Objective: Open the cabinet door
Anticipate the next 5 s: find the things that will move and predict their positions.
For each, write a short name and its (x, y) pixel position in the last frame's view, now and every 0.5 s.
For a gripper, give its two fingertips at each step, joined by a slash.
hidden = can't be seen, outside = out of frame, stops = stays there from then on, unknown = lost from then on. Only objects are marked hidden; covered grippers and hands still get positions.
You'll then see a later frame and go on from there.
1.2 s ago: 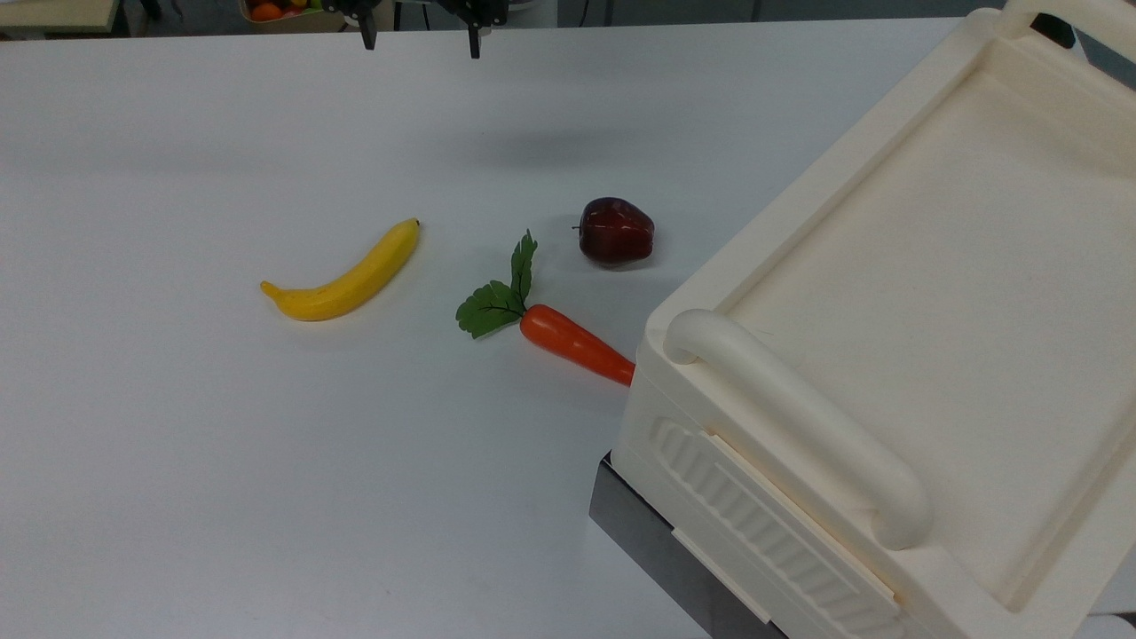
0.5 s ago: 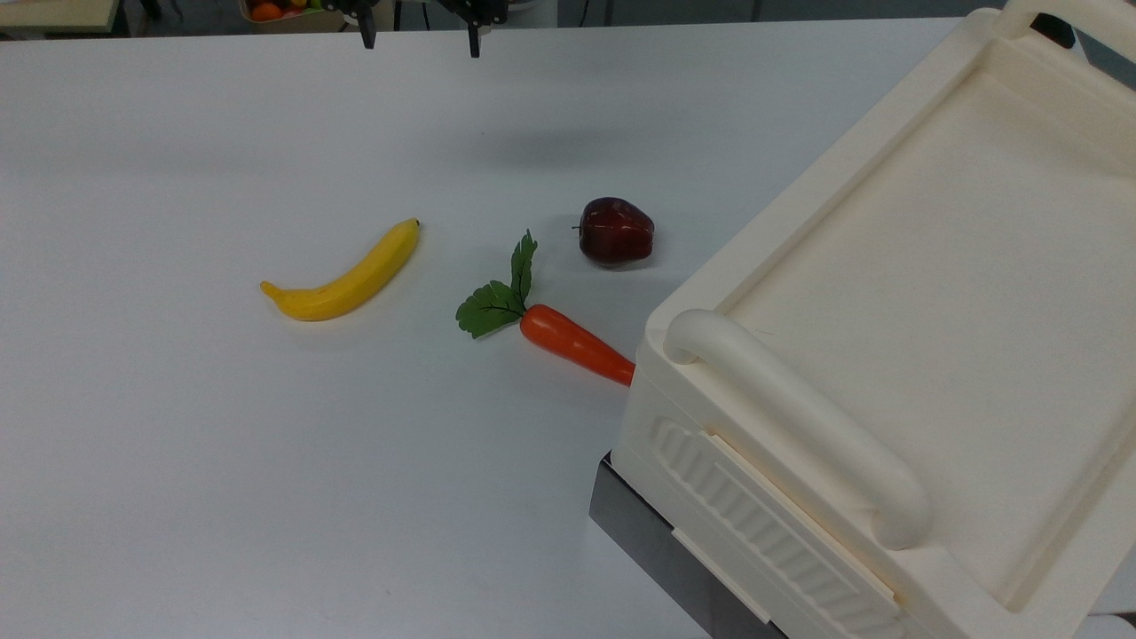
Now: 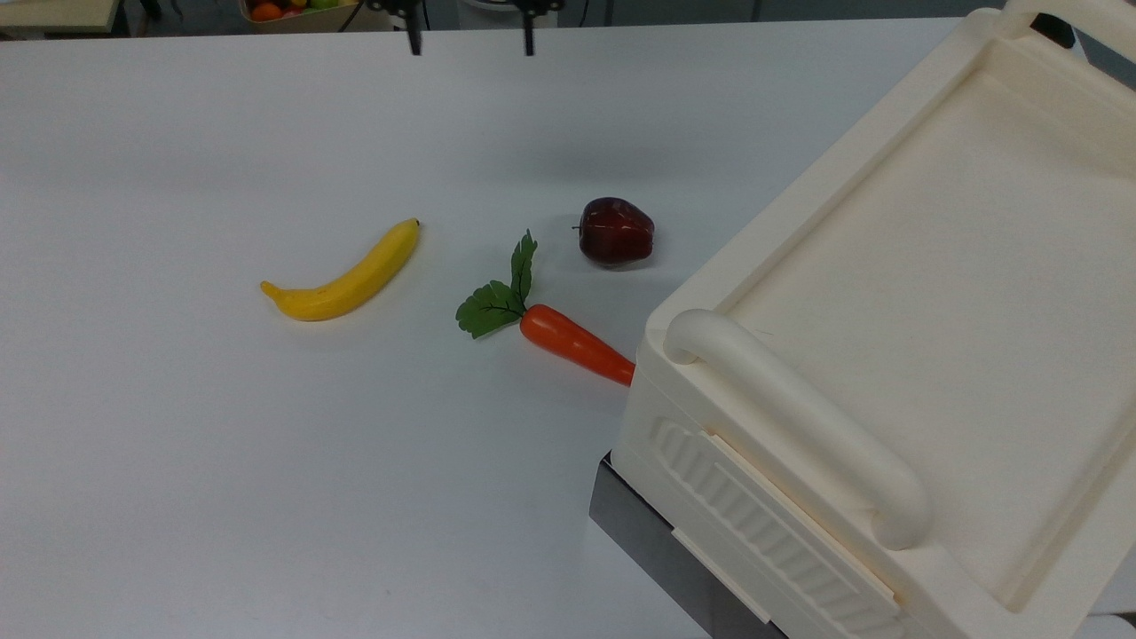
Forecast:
gripper: (428, 51)/(530, 50) (569, 76)/(674, 53) (693, 95)/(780, 48) (755, 121)/(829, 70) (822, 149)/(878, 104) (851, 158)/(880, 133) (859, 153)/(880, 135) (859, 148)/(869, 140) (844, 139)/(855, 131) (805, 125)/(819, 114) (708, 86)/(769, 42)

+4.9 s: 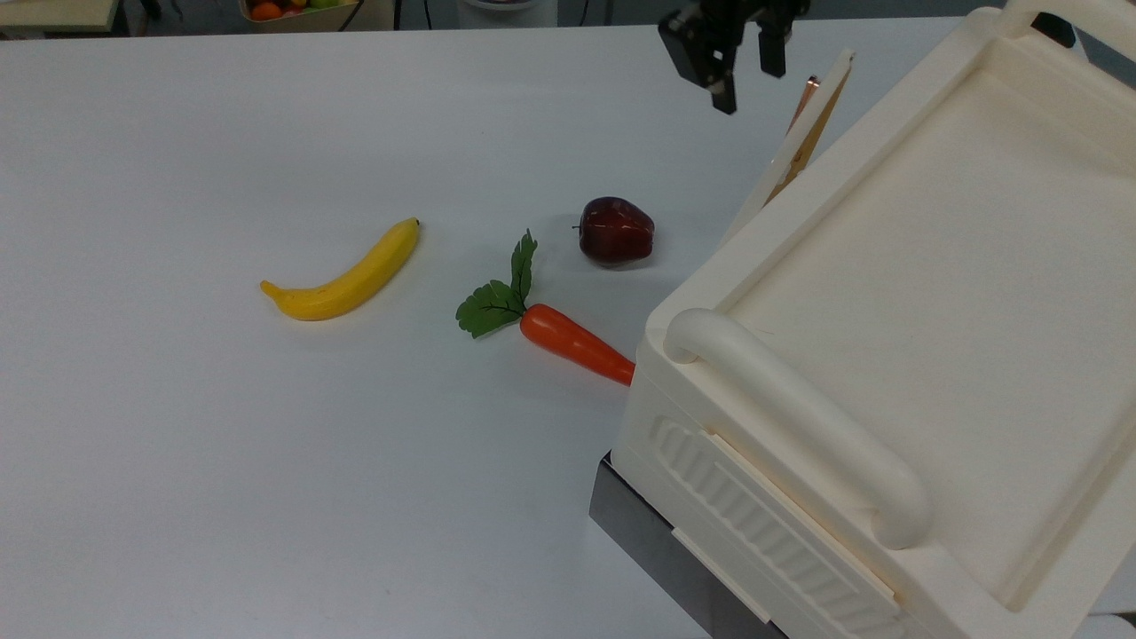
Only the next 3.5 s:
cream cabinet door with copper handle: (756, 201) (746, 199) (740, 197) (735, 197) (673, 199) (586, 219) (510, 273) (491, 291)
gripper: (731, 105)/(774, 72) (713, 34)/outside (817, 19)/outside (841, 58)/outside (738, 89)/(828, 34) (574, 93)/(679, 52) (453, 86)/(564, 59) (406, 74)/(511, 68)

